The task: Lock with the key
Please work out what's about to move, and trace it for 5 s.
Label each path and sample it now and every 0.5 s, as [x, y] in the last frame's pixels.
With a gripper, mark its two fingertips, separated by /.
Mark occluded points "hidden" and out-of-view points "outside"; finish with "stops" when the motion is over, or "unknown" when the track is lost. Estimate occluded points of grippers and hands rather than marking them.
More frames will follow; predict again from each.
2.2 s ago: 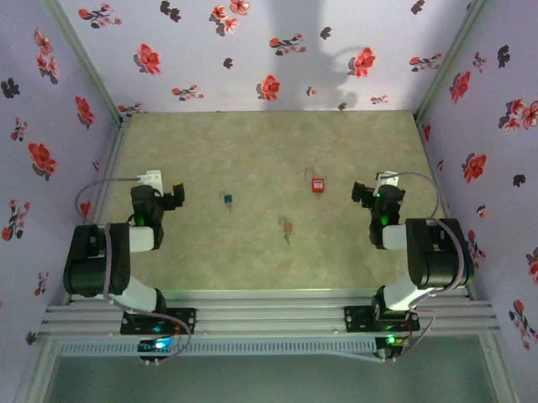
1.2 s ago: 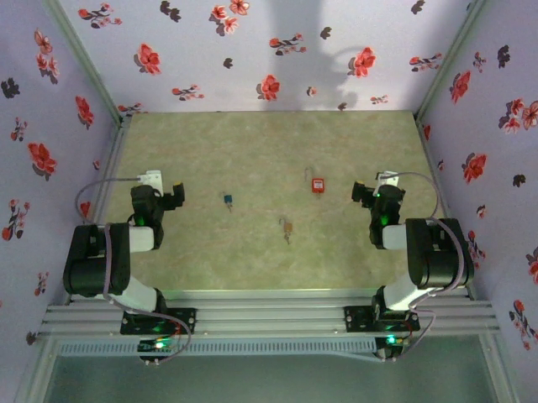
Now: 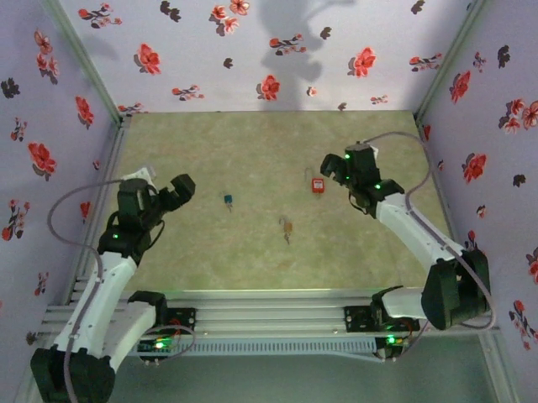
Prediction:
red padlock with key: [317, 183] [317, 183] [317, 183] [317, 183] [317, 183] [317, 183] [317, 183] [317, 184] [316, 185] [316, 186] [304, 192]
robot's left gripper: [164, 192]/[188, 178] [179, 208]/[206, 197] [190, 213]/[218, 204] stops
robot's right gripper: [332, 163]/[359, 175] [319, 184]/[348, 188] [311, 185]/[337, 187] [309, 187]/[330, 188] [311, 187]/[329, 188] [312, 188]/[328, 189] [313, 189]/[326, 190] [312, 189]/[325, 190] [313, 189]/[325, 189] [313, 189]/[323, 189] [305, 196]/[315, 195]

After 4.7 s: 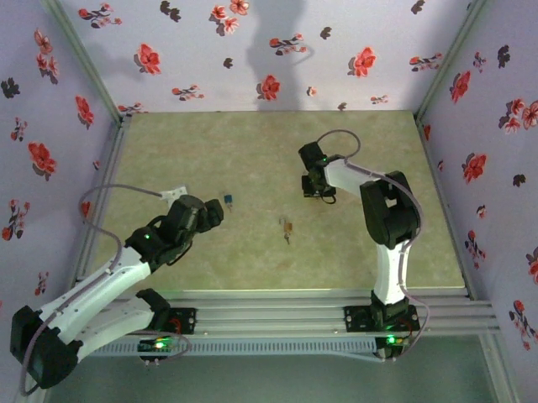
red padlock with key: [315, 186] [296, 196] [276, 205] [266, 212] [259, 219] stops
robot's left gripper: [185, 216]/[214, 205] [190, 214]/[218, 203] [211, 210]/[236, 197] [227, 207]/[252, 196] [235, 206]/[257, 197] [241, 206]/[258, 199] [244, 206]/[258, 200] [246, 208]/[257, 203] [248, 206]/[256, 203] [255, 202]/[255, 201] [255, 202]/[256, 202]
robot's right gripper: [311, 192]/[321, 192] [299, 198]/[309, 197] [277, 213]/[285, 212] [263, 224]/[270, 222] [260, 229]/[266, 226] stops

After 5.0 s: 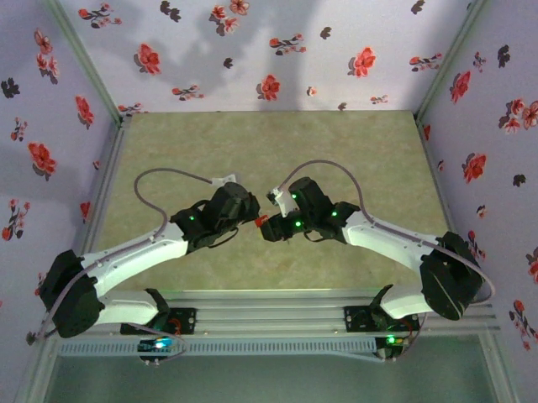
red padlock with key: [261, 220] [261, 219] [261, 218] [261, 218] [263, 220] [263, 221] [265, 221] [269, 220] [271, 218] [273, 214] [274, 212]
robot's left gripper: [255, 202]/[256, 202] [257, 201]/[257, 201] [256, 200]/[256, 200] [254, 199]/[255, 199] [257, 201]/[258, 201] [258, 206]/[258, 206] [260, 208]/[260, 208] [266, 210]/[267, 210] [268, 211]/[268, 211] [268, 210]/[268, 210] [256, 216]/[265, 218]
robot's right gripper: [261, 231]/[267, 227] [261, 230]/[268, 226] [261, 229]/[268, 224] [261, 229]/[268, 224] [264, 229]/[271, 223] [263, 230]/[270, 223] [265, 231]/[271, 223] [267, 228]/[274, 220] [269, 228]/[276, 220] [269, 227]/[276, 219] [276, 214]/[285, 208]

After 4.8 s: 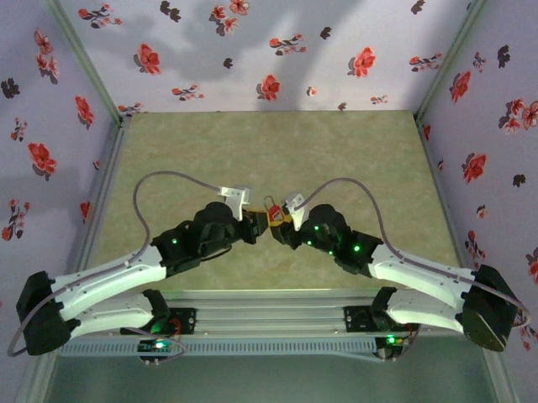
red padlock with key: [274, 212] [274, 212] [273, 212] [269, 218] [267, 221] [266, 223] [266, 225] [265, 226] stops
robot's left gripper: [265, 214]/[269, 214] [242, 210]/[256, 213] [238, 219]/[263, 223] [244, 225]/[269, 228] [247, 225]/[269, 226] [247, 226]/[267, 225] [250, 227]/[268, 226] [255, 227]/[269, 226] [259, 227]/[268, 226] [262, 228]/[268, 228] [263, 230]/[269, 230]
robot's right gripper: [272, 222]/[279, 214] [277, 214]/[285, 207] [272, 221]/[280, 214] [268, 229]/[275, 221] [266, 232]/[272, 224] [264, 233]/[270, 224] [263, 234]/[269, 225] [261, 235]/[268, 226] [261, 237]/[267, 228] stops

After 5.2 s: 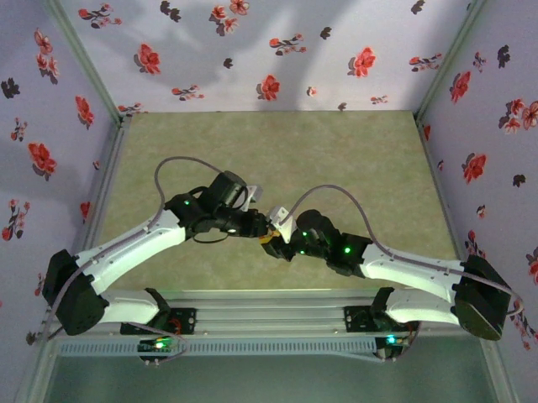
red padlock with key: [264, 230] [265, 228] [262, 222] [254, 216] [246, 210] [256, 198] [272, 192] [280, 193] [285, 194] stops
robot's left gripper: [263, 229]/[269, 230] [264, 226]/[269, 226] [261, 220]/[266, 219] [248, 218]/[252, 216] [243, 207]/[246, 205] [252, 192]/[253, 189] [273, 188]/[273, 185] [278, 191]/[279, 188] [284, 193]/[284, 189] stops
robot's right gripper: [262, 239]/[268, 230] [263, 237]/[269, 228] [262, 231]/[272, 218] [268, 226]/[292, 204] [279, 189]/[310, 185] [287, 184]/[310, 201] [294, 190]/[306, 206] [297, 188]/[304, 199] [296, 187]/[301, 196] stops

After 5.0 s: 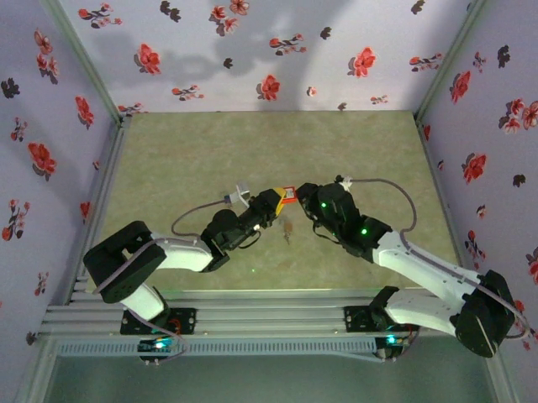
robot's right gripper: [300, 188]/[303, 193] [302, 185]/[304, 190] [308, 185]/[309, 188] [308, 182]/[309, 185] stops

